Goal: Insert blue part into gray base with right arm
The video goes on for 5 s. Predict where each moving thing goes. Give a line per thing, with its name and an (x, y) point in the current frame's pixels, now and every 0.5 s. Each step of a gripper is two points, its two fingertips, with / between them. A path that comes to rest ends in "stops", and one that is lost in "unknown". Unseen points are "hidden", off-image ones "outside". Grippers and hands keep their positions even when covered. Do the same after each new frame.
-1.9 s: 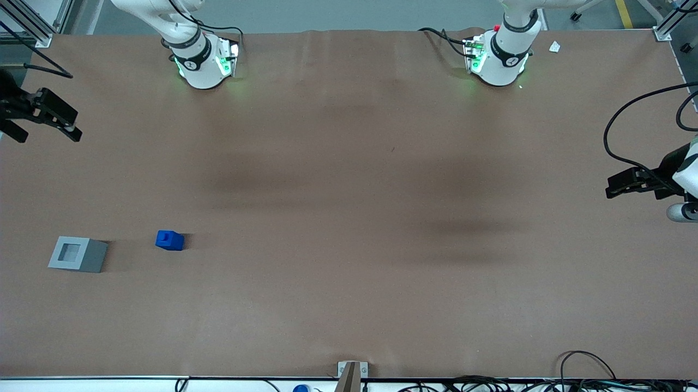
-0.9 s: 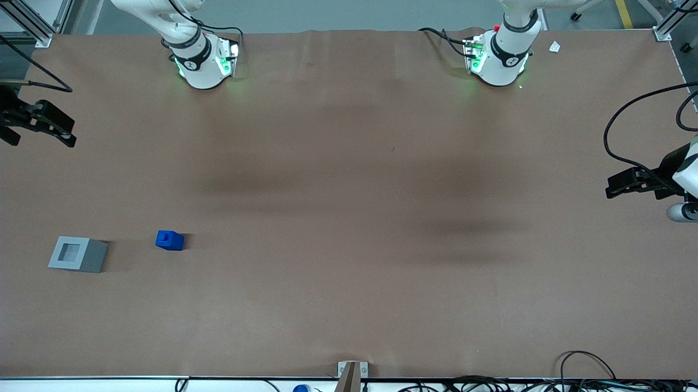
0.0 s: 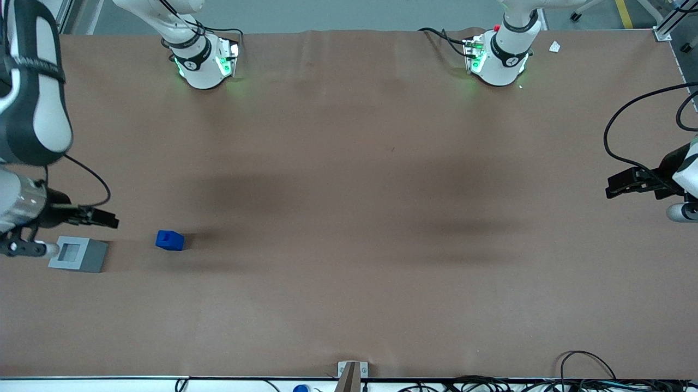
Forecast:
blue block part: (169, 240) (169, 240) (169, 240) (169, 240) (169, 240) (169, 240) (161, 245) (137, 244) (59, 224) (40, 224) (49, 239)
gripper: (82, 221)/(117, 224) (126, 248)/(157, 250) (147, 244)/(176, 245) (150, 240)/(178, 242) (153, 237)/(180, 239) (158, 237)/(180, 238) (161, 238)/(176, 239) (129, 240)/(145, 241) (45, 218)/(63, 217) (28, 220)/(48, 219) (40, 235)/(56, 237)

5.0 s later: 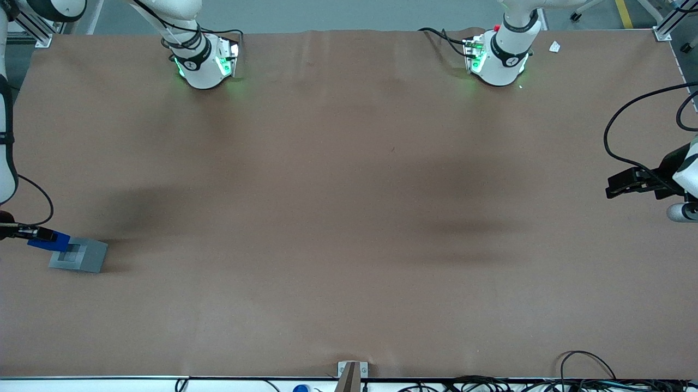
blue block part: (49, 240) (53, 244) (57, 247) (57, 249) (55, 251) (56, 252) stops
gripper: (40, 236)/(56, 238) (41, 242)/(58, 244) (51, 241)/(67, 243) (45, 247)/(61, 249) (44, 249)/(60, 250) (45, 249)/(61, 250) (46, 249)/(62, 250) stops

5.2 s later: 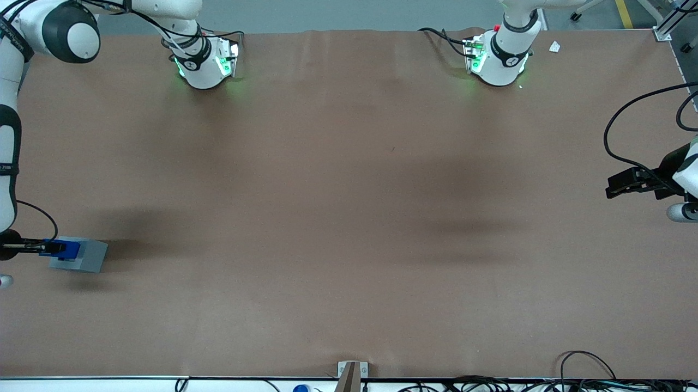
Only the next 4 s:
gripper: (49, 246)/(65, 247) (49, 246)/(65, 248) (49, 250)/(65, 252) (52, 250)/(68, 252) (50, 248)/(73, 252) (41, 251)/(71, 254) (10, 239)/(50, 239) outside/(44, 172) (22, 125)/(68, 126)

